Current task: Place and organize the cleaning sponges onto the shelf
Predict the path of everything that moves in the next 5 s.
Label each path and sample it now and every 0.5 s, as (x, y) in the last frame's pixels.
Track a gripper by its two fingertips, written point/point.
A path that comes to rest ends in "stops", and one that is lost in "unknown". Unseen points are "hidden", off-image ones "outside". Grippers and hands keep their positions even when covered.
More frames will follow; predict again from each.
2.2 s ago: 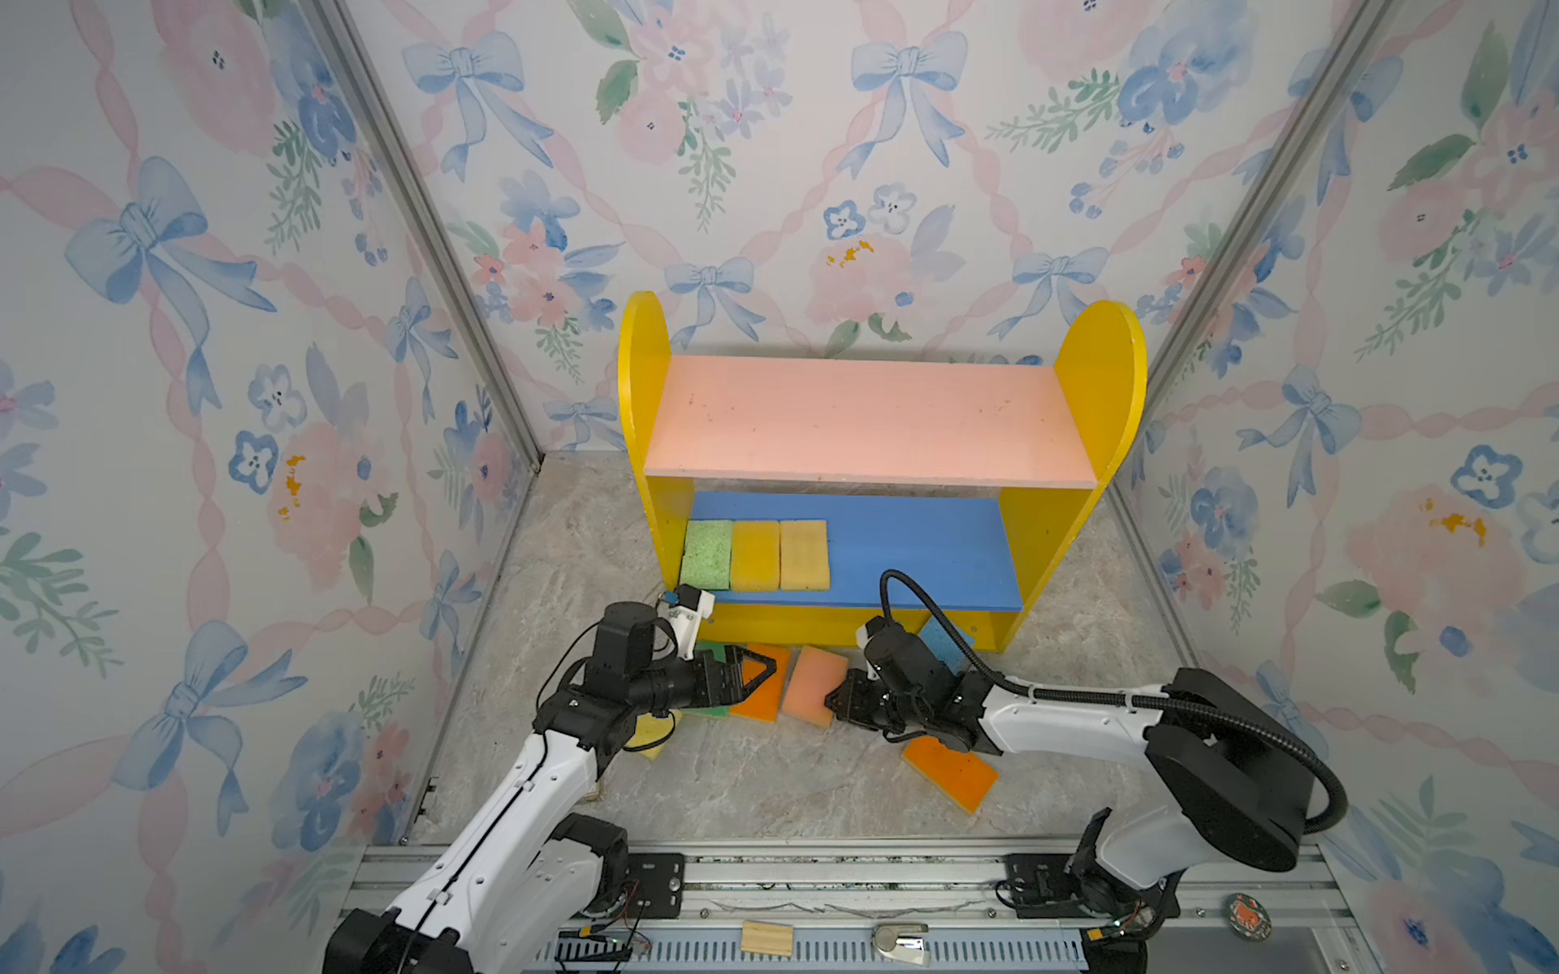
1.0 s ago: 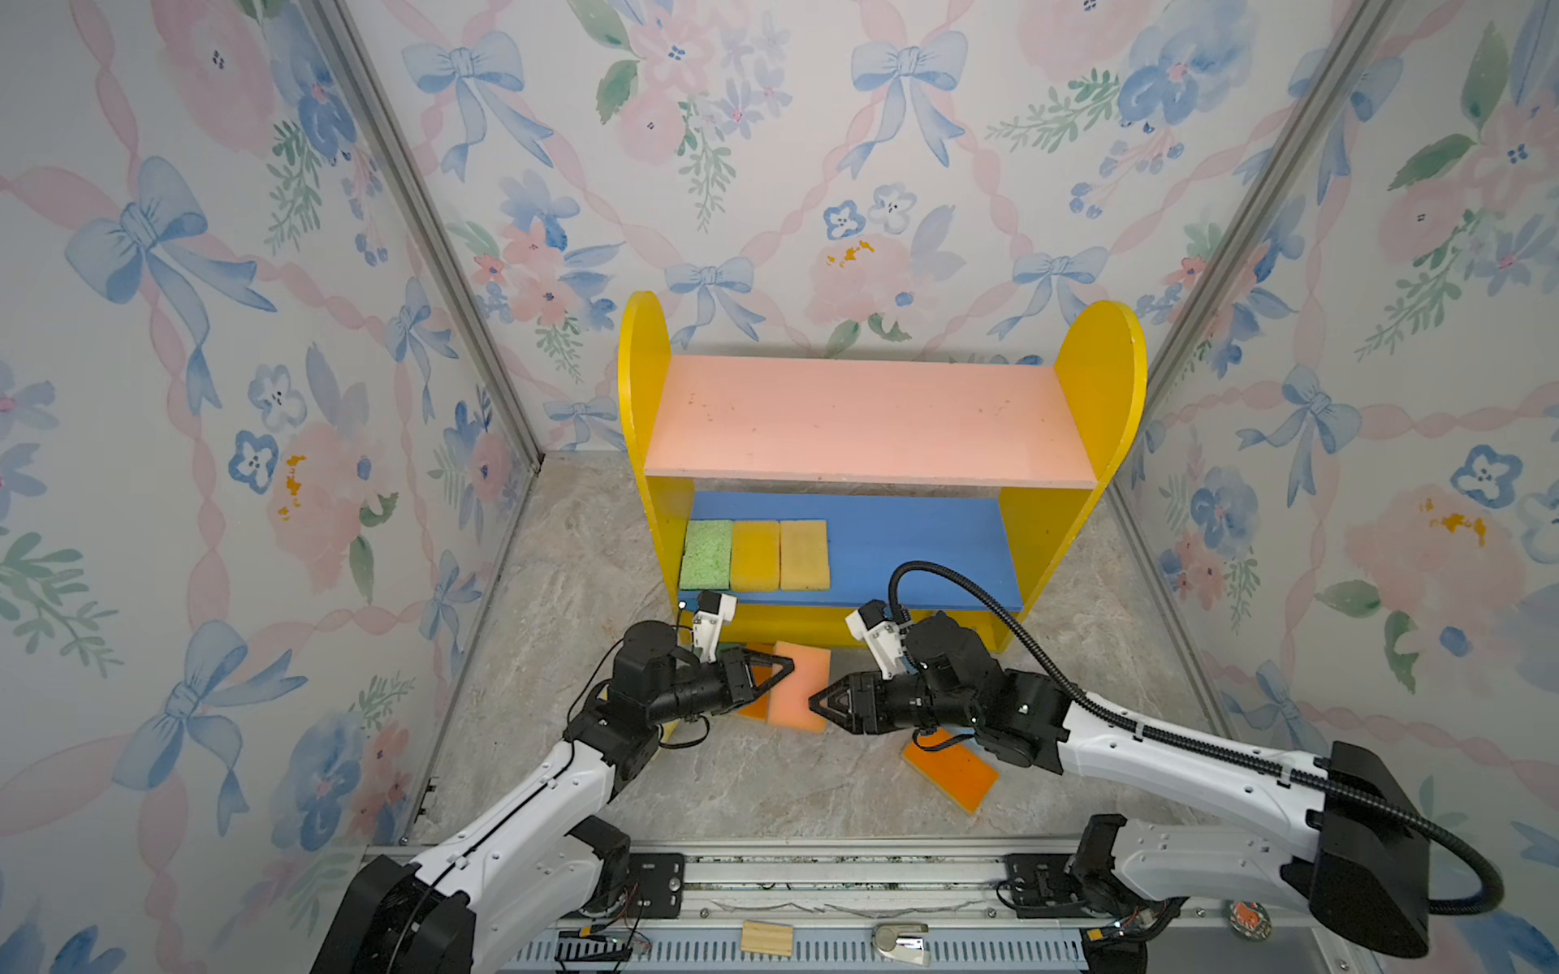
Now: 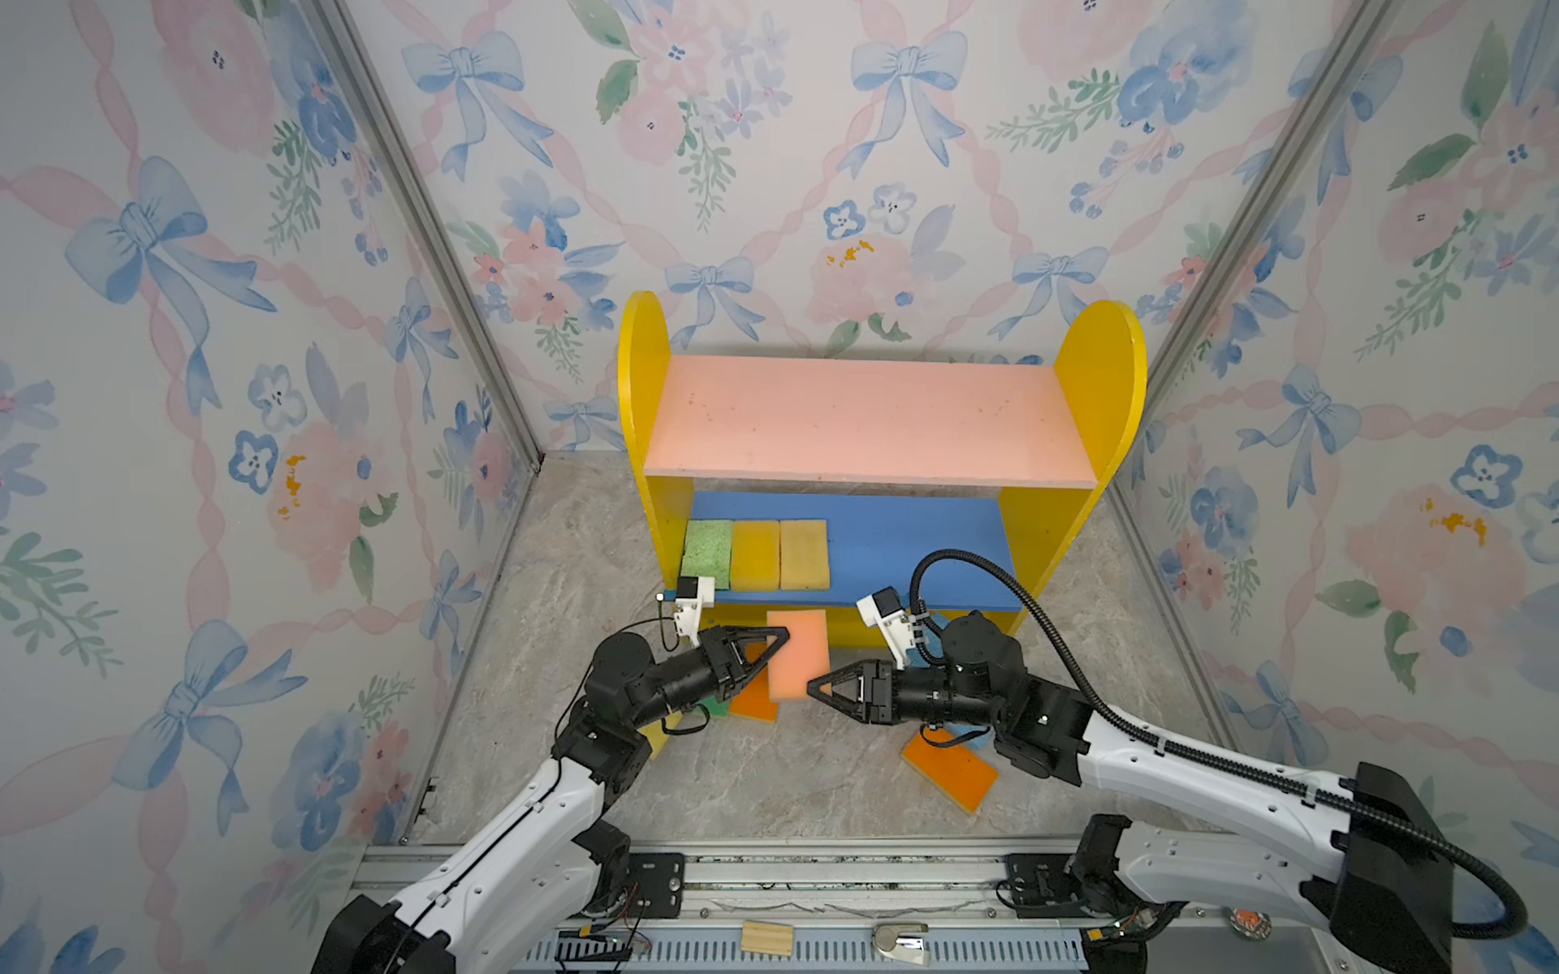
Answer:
salmon pink sponge: (796, 655) (845, 609) (894, 562) (874, 555) (860, 553) stops
robot's left gripper: (785, 640)/(787, 637) (773, 648)/(784, 627) (694, 617)/(731, 605) (667, 614)/(714, 609) (667, 617)/(714, 611) (667, 617)/(714, 612) (670, 617)/(717, 613) (671, 618)/(718, 614) (671, 618)/(718, 614) (690, 624)/(737, 625) (705, 632)/(751, 635)
robot's right gripper: (809, 687)/(820, 687) (837, 666)/(845, 667) (896, 589)/(907, 594) (880, 578)/(892, 582) (864, 574)/(877, 579) (867, 576)/(890, 585) (871, 577)/(885, 583) (862, 578)/(879, 584) (860, 572)/(889, 581) (861, 644)/(904, 643) (910, 721)/(964, 714)

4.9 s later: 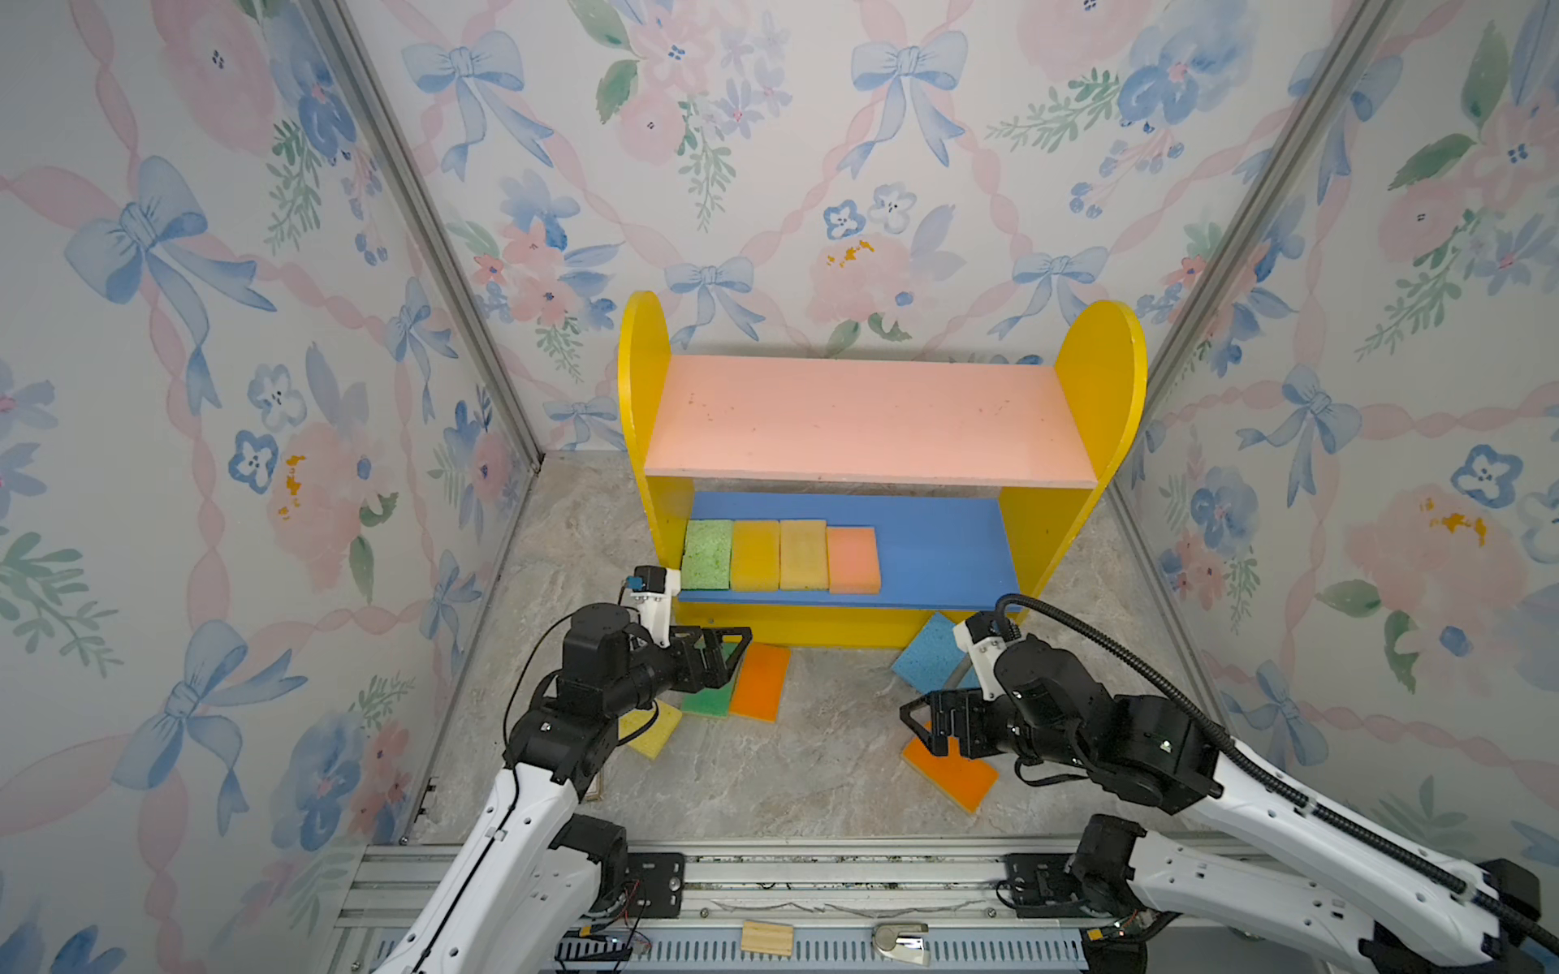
orange sponge: (950, 767) (950, 767) (950, 767) (950, 767) (950, 767) (944, 765) (932, 761) (918, 757) (904, 752) (867, 728) (850, 715)
robot's left gripper: (703, 631)/(749, 633) (711, 636)/(757, 639) (713, 642)/(759, 643) (753, 687)/(798, 688) (770, 716)/(813, 714) (798, 729)/(840, 729) (796, 730)/(837, 729) (798, 731)/(837, 728) (805, 738)/(842, 731) (827, 719)/(854, 711) (845, 705)/(845, 705)
robot's right gripper: (902, 714)/(955, 707) (917, 737)/(973, 728) (917, 721)/(977, 722) (929, 737)/(986, 748) (937, 738)/(992, 750) (929, 751)/(982, 763) (910, 778)/(958, 781) (925, 771)/(938, 772) (921, 754)/(922, 754) (884, 721)/(885, 721) (863, 725)/(877, 725)

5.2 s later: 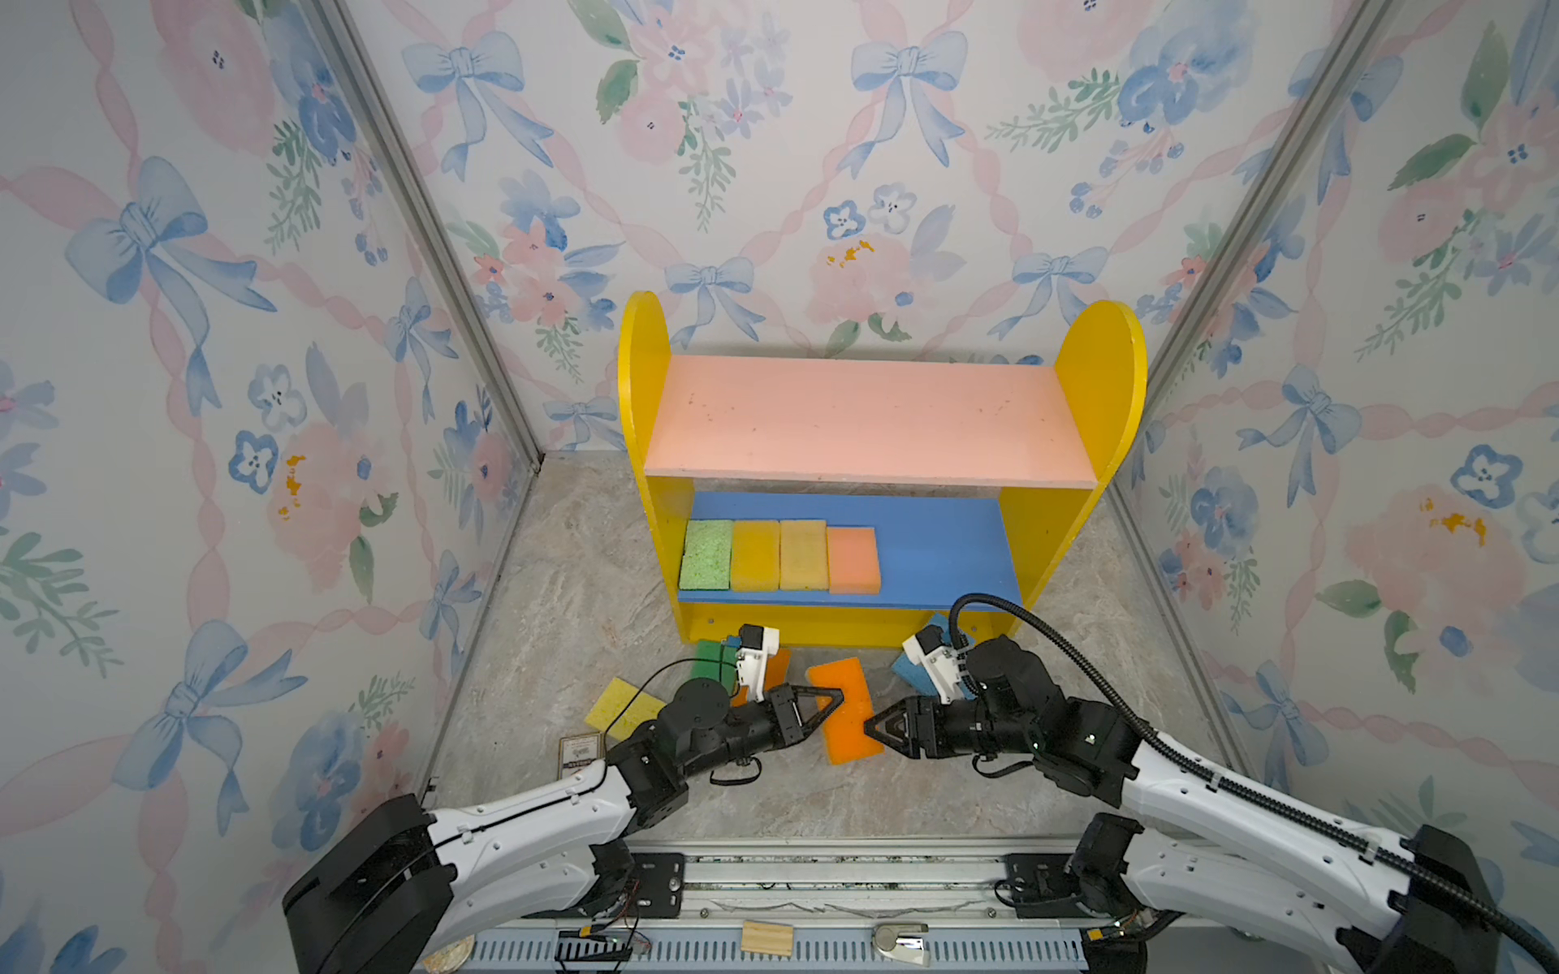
orange sponge: (845, 711) (838, 702) (842, 699) (847, 696) (851, 694) (880, 677) (934, 645) (934, 599) (928, 576) (920, 562) (921, 561)
robot's left gripper: (840, 695)/(840, 695) (826, 686)/(827, 686) (839, 681)/(839, 681) (841, 683)/(841, 683) (841, 684)/(841, 683) (813, 688)/(834, 680) (722, 620)/(772, 616) (646, 603)/(701, 590) (642, 623)/(696, 610) stops
robot's right gripper: (865, 728)/(886, 728) (893, 717)/(923, 723) (856, 737)/(872, 733) (863, 731)/(871, 729) (871, 730)/(875, 729) (909, 705)/(912, 705) (945, 681)/(951, 682) (946, 630)/(953, 630) (936, 601)/(943, 601) (930, 585)/(936, 585) (916, 582)/(924, 582)

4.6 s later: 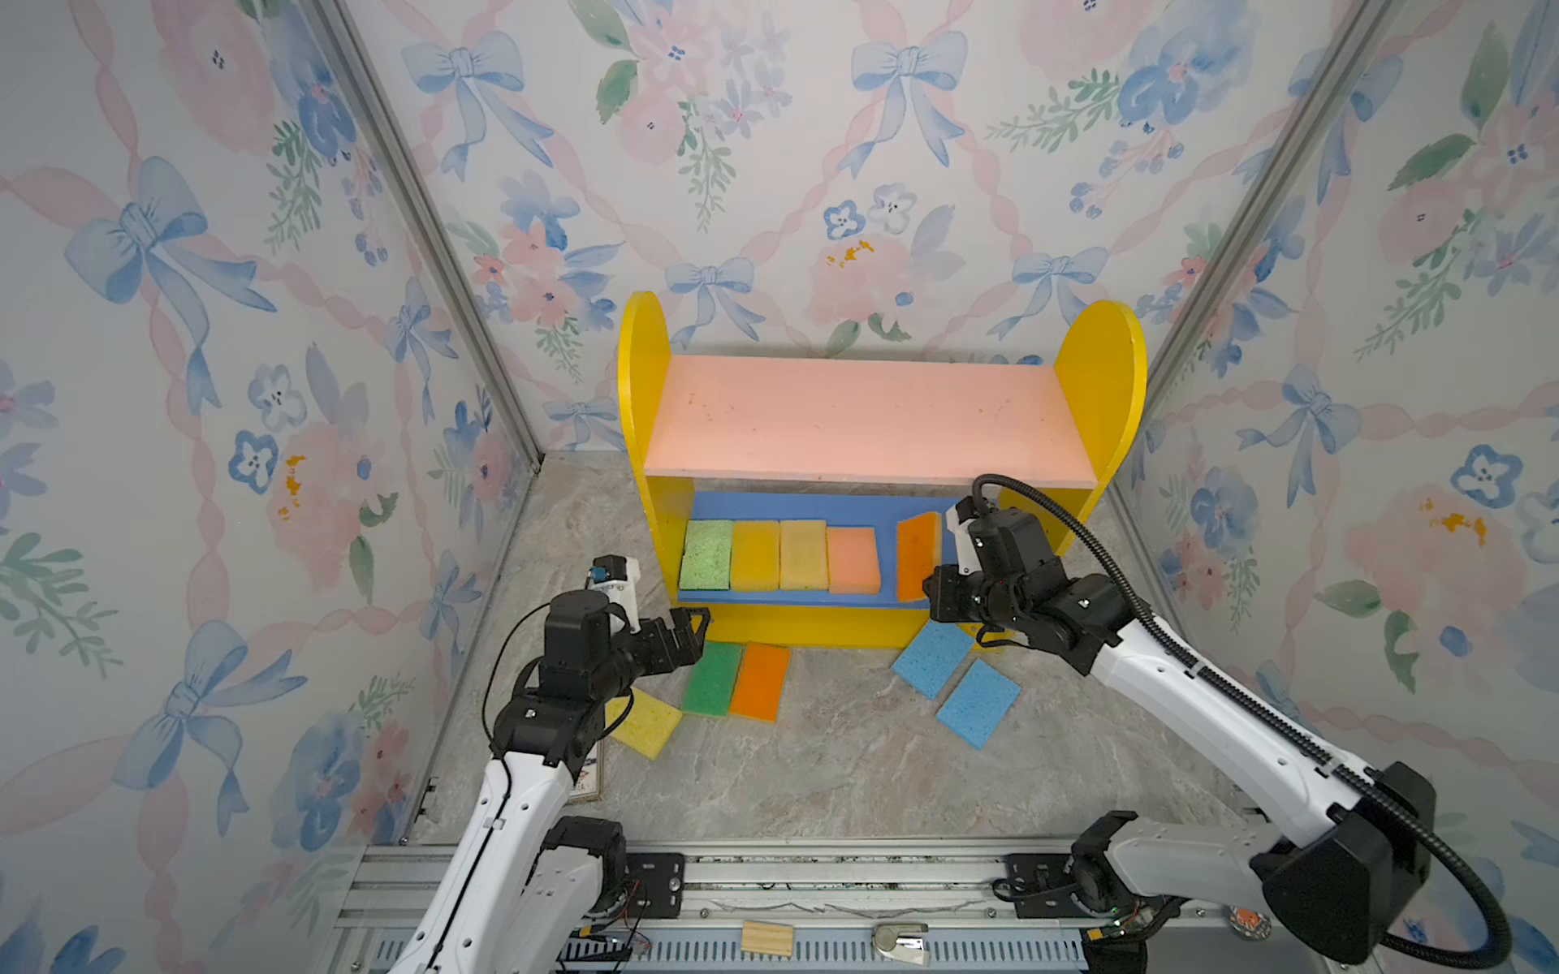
robot's right gripper: (925, 584)/(931, 584) (914, 581)/(926, 581) (911, 576)/(947, 579) (915, 574)/(955, 578) (910, 574)/(944, 578) (896, 568)/(928, 567) (897, 573)/(928, 569) (890, 580)/(920, 573) (887, 584)/(923, 576) (893, 596)/(930, 588) (896, 593)/(926, 588)

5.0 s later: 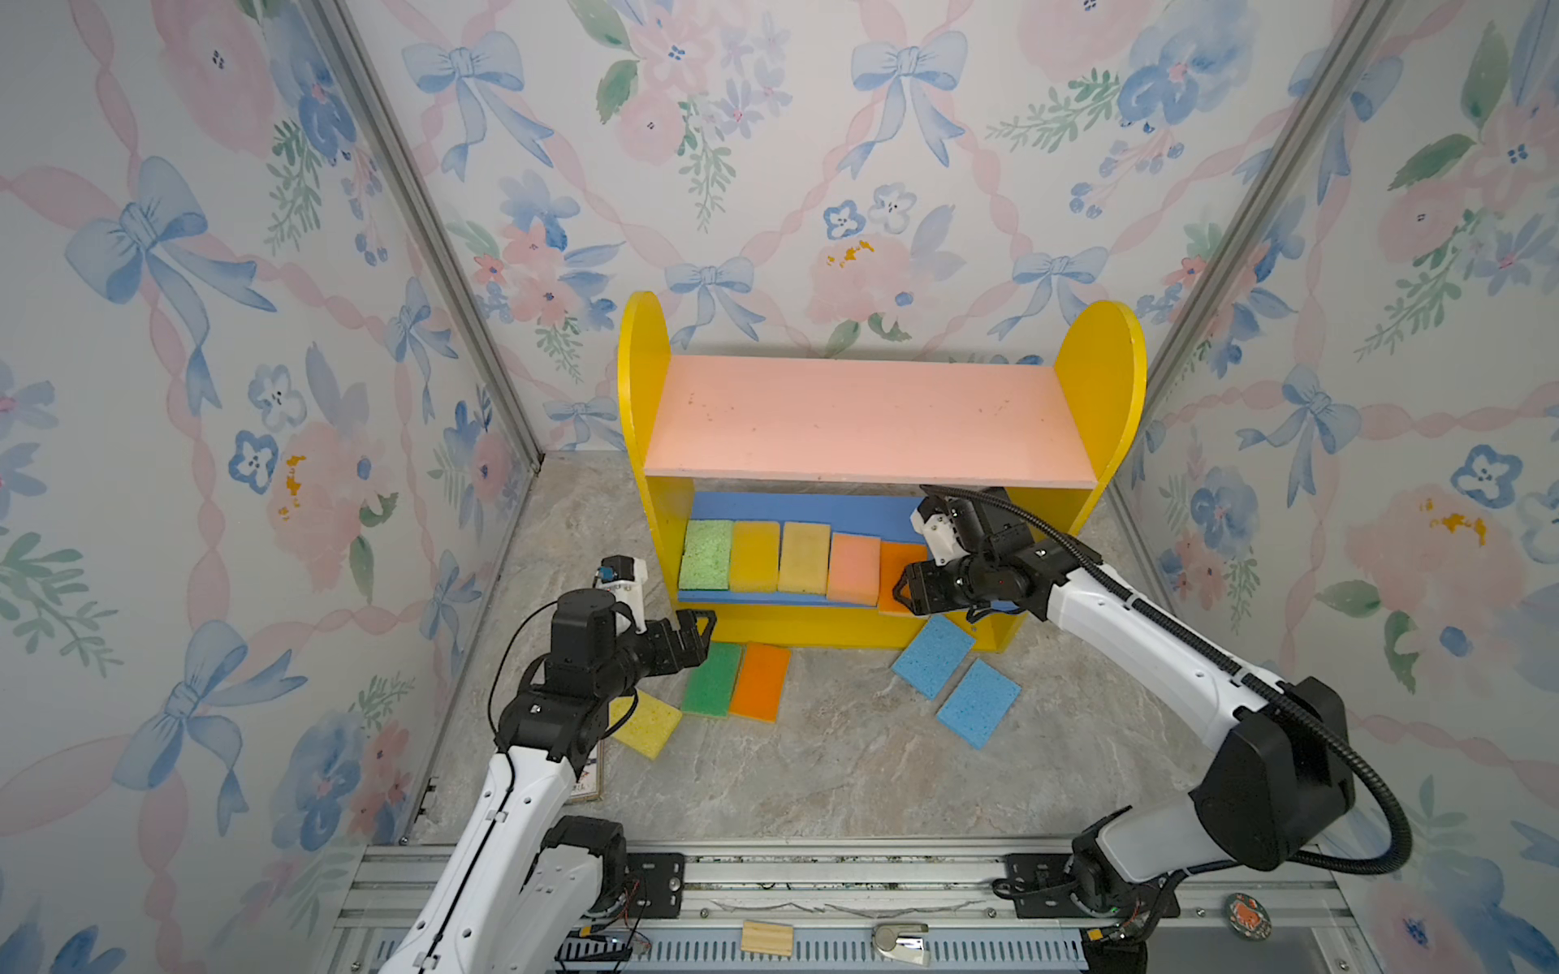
robot's left gripper: (660, 624)/(712, 615) (660, 624)/(713, 615) (660, 624)/(713, 615) (660, 624)/(713, 615) (660, 624)/(713, 615) (660, 624)/(712, 615) (660, 624)/(712, 615) (660, 624)/(713, 615) (663, 623)/(715, 616) (690, 624)/(740, 628) (756, 666)/(799, 674)
robot's right gripper: (896, 593)/(926, 588) (892, 581)/(922, 577) (895, 578)/(925, 574) (904, 576)/(935, 570) (899, 575)/(931, 568) (891, 576)/(924, 568) (892, 575)/(926, 567) (897, 574)/(932, 569) (914, 597)/(952, 594) (944, 644)/(989, 645) (991, 731)/(1038, 753)

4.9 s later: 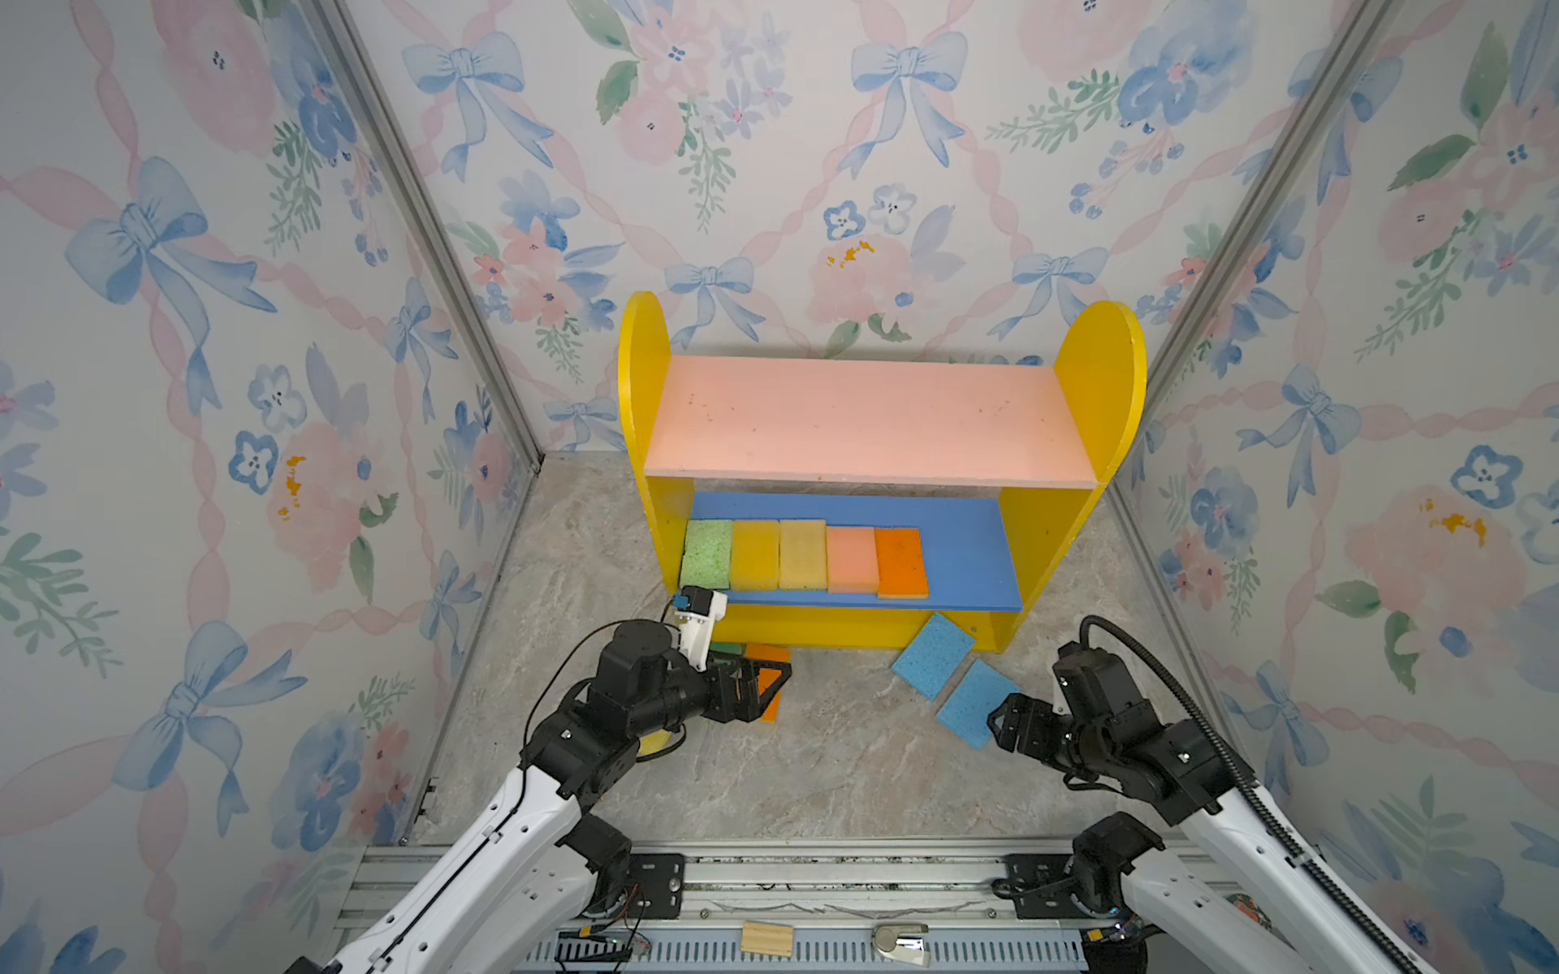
light blue sponge: (977, 704) (977, 704) (975, 702) (980, 706) (916, 709) (815, 706) (791, 688) (789, 681) (791, 674) (826, 657) (772, 526)
robot's left gripper: (744, 659)/(788, 667) (763, 675)/(807, 680) (760, 673)/(805, 677) (760, 678)/(804, 681) (788, 700)/(820, 693) (807, 692)/(812, 690) (791, 672)/(791, 672) (786, 665)/(786, 665) (781, 665)/(785, 662) (710, 620)/(750, 618) (646, 621)/(706, 612)
robot's right gripper: (989, 720)/(1039, 739) (978, 718)/(1012, 738) (974, 712)/(1000, 728) (992, 719)/(996, 722) (950, 733)/(951, 733) (834, 713)/(835, 712) (814, 723)/(839, 713) (809, 712)/(821, 708) (821, 707)/(822, 707) (857, 694)/(857, 693) (812, 571)/(813, 571)

